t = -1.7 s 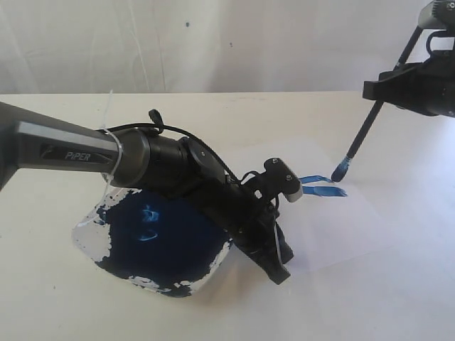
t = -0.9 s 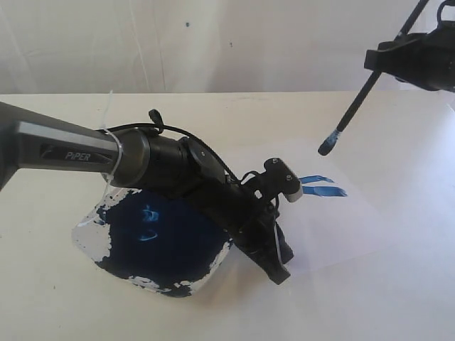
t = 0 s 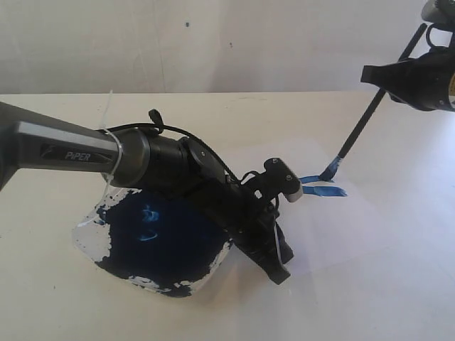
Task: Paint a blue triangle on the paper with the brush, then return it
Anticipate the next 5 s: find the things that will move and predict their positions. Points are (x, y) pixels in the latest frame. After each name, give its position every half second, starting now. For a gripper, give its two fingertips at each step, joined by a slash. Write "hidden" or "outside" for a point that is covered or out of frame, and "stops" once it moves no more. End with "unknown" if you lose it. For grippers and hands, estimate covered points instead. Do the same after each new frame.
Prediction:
black paintbrush: (375, 102) (378, 105) (381, 107) (386, 109) (395, 108) (393, 100) (377, 101) (373, 102) (375, 104) (386, 105) (391, 109)
robot's right gripper: (378, 78)/(386, 80) (382, 80)/(389, 81) (385, 84)/(393, 84) (386, 84)/(394, 85) (406, 81)/(414, 82) (399, 75)/(408, 77) (383, 74)/(391, 75) (376, 77)/(384, 78) (379, 77)/(387, 79) (390, 87)/(398, 88) (395, 84)/(404, 86)

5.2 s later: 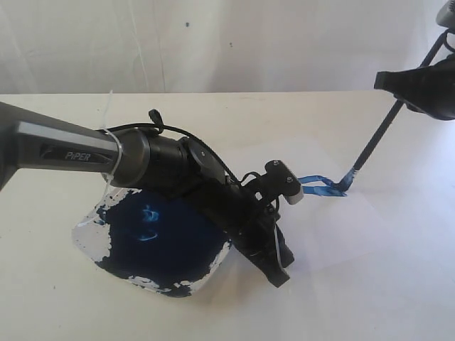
black paintbrush: (392, 112) (400, 101) (407, 89) (392, 81) (326, 105) (261, 129) (225, 152) (210, 180) (208, 183) (210, 188) (211, 192)
robot's left gripper: (293, 261)/(295, 263) (293, 262)/(295, 264) (299, 246)/(301, 248) (215, 143)/(216, 145) (69, 152)/(71, 155) outside (7, 289)/(9, 292) (9, 288)/(11, 291) stops
robot's right gripper: (395, 90)/(404, 92) (401, 85)/(410, 86) (419, 63)/(428, 64) (413, 19)/(422, 21) outside (282, 51)/(286, 57) (268, 115)/(272, 121) (248, 152)/(251, 158) (243, 159)/(245, 165) (246, 165)/(249, 171) (246, 173)/(248, 180)

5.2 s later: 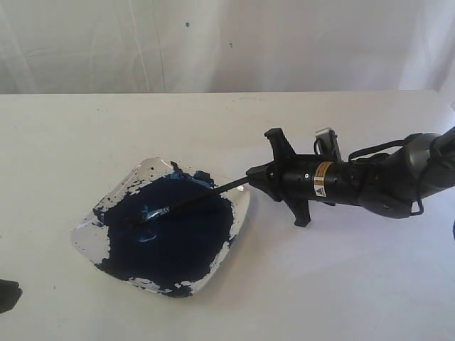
robot's right gripper: (245, 175)/(248, 181) (249, 158)/(263, 183) (256, 143)/(262, 152) (354, 35)/(355, 35) outside outside outside stops

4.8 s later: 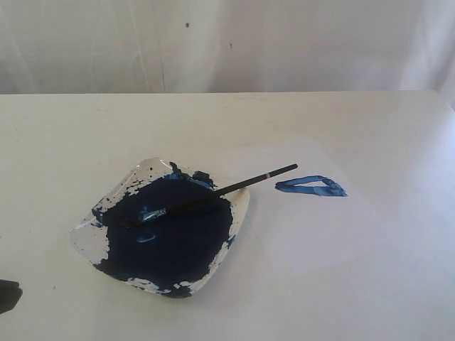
robot's left gripper: (13, 291)/(14, 294) (13, 291)/(14, 294) (13, 291)/(14, 294) (13, 291)/(14, 294) (13, 291)/(14, 294) (13, 291)/(14, 294) (13, 291)/(14, 294) (13, 291)/(14, 294) (13, 291)/(14, 294) (13, 291)/(14, 294) outside

